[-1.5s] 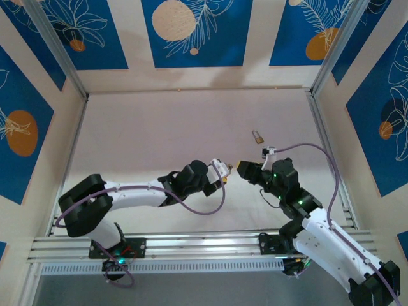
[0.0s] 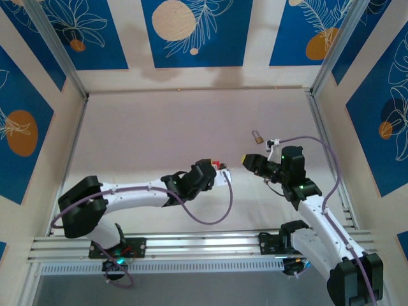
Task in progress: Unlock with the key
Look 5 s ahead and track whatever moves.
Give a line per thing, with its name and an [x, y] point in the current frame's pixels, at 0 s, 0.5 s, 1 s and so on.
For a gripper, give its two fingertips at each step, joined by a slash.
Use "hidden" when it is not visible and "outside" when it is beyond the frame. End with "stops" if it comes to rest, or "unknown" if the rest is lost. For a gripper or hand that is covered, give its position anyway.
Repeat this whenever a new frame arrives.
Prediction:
silver key: [223, 166] [225, 167] [227, 169] [228, 170] [228, 172] [229, 172] [229, 172] [229, 172] [230, 171] [231, 171] hidden
robot's left gripper: [211, 163]/[212, 171] [212, 163]/[212, 169] [215, 163]/[215, 167] [216, 165]/[216, 169] [217, 166]/[216, 170] [217, 167]/[216, 171] [217, 167]/[216, 171] [217, 166]/[217, 170] [219, 166]/[219, 170] stops
robot's right gripper: [242, 158]/[247, 160] [237, 156]/[241, 157] [230, 166]/[235, 166] [230, 170]/[236, 171] [230, 172]/[236, 173] [229, 170]/[235, 171] [229, 169]/[235, 170] [231, 161]/[239, 165] [226, 163]/[230, 170] [224, 165]/[227, 171] [224, 165]/[225, 170]

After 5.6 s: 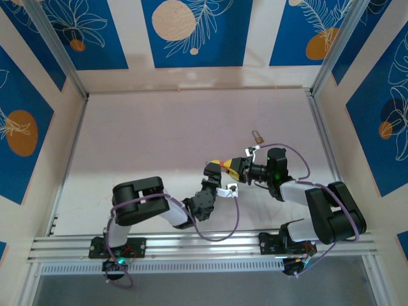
red padlock: [219, 166] [223, 162] [226, 161] [226, 163] [222, 170] [221, 172] [221, 173] [220, 174] [220, 174] [222, 173] [223, 172]
robot's left gripper: [217, 161]/[218, 171] [211, 158]/[214, 170] [202, 131]/[211, 148] [204, 154]/[207, 171] [209, 157]/[210, 167] [212, 164]/[211, 174] [212, 168]/[212, 177] [212, 172]/[212, 173] [212, 173]/[212, 173] [211, 171]/[211, 171] [210, 169]/[210, 169]
robot's right gripper: [225, 165]/[226, 169] [231, 161]/[232, 165] [235, 160]/[236, 164] [235, 163]/[236, 167] [230, 170]/[232, 173] [229, 172]/[231, 176] [228, 173]/[230, 176] [227, 173]/[230, 176] [228, 173]/[230, 176] [230, 171]/[232, 174] [232, 171]/[234, 173]

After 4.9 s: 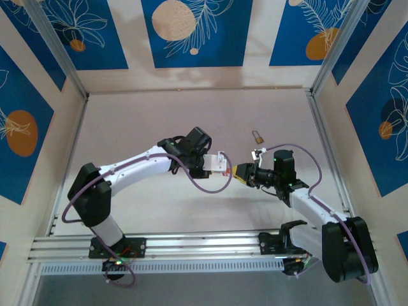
red padlock: [223, 172] [224, 172] [224, 172] [223, 169] [222, 168] [223, 166] [224, 166] [223, 166] [223, 166] [223, 166] [214, 161]
silver key: hidden hidden hidden hidden hidden hidden hidden hidden hidden [236, 168] [226, 162]
robot's left gripper: [210, 169]/[210, 169] [210, 167]/[210, 170] [203, 153]/[204, 167] [197, 144]/[205, 167] [209, 151]/[218, 172] [224, 160]/[226, 173] [228, 159]/[229, 168] [228, 161]/[229, 166] [228, 161]/[228, 166] [226, 161]/[226, 166] [215, 157]/[215, 162]
robot's right gripper: [232, 171]/[234, 173] [232, 170]/[234, 173] [233, 170]/[235, 173] [232, 168]/[235, 171] [232, 166]/[234, 169] [232, 164]/[234, 167] [231, 163]/[234, 167] [231, 164]/[234, 167] [231, 163]/[234, 168] [234, 164]/[239, 171] [253, 143]/[258, 150]

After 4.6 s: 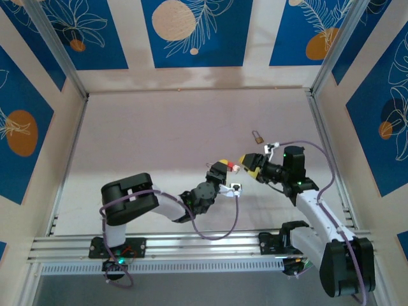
red padlock: [222, 166] [212, 160] [203, 156] hidden hidden hidden hidden hidden hidden [189, 159] [189, 159]
silver key: [236, 168] [224, 161] [214, 155] [212, 162] hidden hidden hidden hidden hidden [201, 157] [201, 157]
robot's left gripper: [225, 161]/[225, 166] [211, 154]/[211, 159] [203, 150]/[203, 157] [198, 158]/[198, 165] [195, 163]/[195, 170] [192, 161]/[192, 169] [191, 159]/[191, 166] [190, 153]/[190, 163] [189, 145]/[190, 162] [174, 120]/[192, 138] [167, 135]/[190, 143]
robot's right gripper: [239, 160]/[245, 167] [252, 147]/[257, 154] [252, 150]/[258, 157] [252, 151]/[258, 158] [252, 151]/[258, 158] [251, 152]/[258, 159] [251, 152]/[258, 158] [250, 152]/[257, 159] [249, 153]/[256, 159] [244, 160]/[253, 167] [246, 156]/[258, 161]

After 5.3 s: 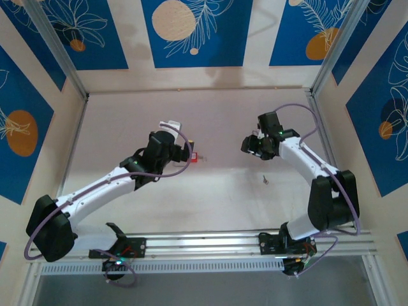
brass padlock: [258, 138] hidden [258, 138] [258, 138] [258, 137] [256, 137] [247, 141] [235, 152] hidden hidden hidden
robot's right gripper: [246, 149]/[257, 152] [248, 140]/[265, 143] [247, 137]/[261, 138] [252, 139]/[265, 139] [255, 139]/[262, 139] [253, 139]/[259, 139] [245, 142]/[251, 142] [231, 154]/[237, 153] [207, 177]/[212, 174] [205, 182]/[211, 178] [202, 183]/[211, 178]

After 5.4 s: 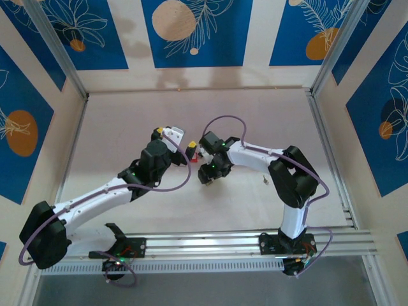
robot's left gripper: [167, 130]/[191, 141] [155, 130]/[180, 137] [147, 131]/[173, 133] [149, 131]/[174, 134] [151, 131]/[176, 135] [153, 130]/[177, 135] [154, 131]/[179, 136] [155, 131]/[179, 136] [155, 131]/[179, 136] [156, 131]/[180, 137] [174, 135]/[196, 144]
robot's right gripper: [205, 180]/[215, 175] [202, 180]/[215, 174] [209, 186]/[221, 179] [213, 182]/[226, 176] [205, 184]/[219, 177] [207, 179]/[220, 173] [207, 169]/[221, 165] [209, 169]/[222, 165] [210, 171]/[223, 166] [217, 173]/[231, 168] [263, 171]/[271, 174]

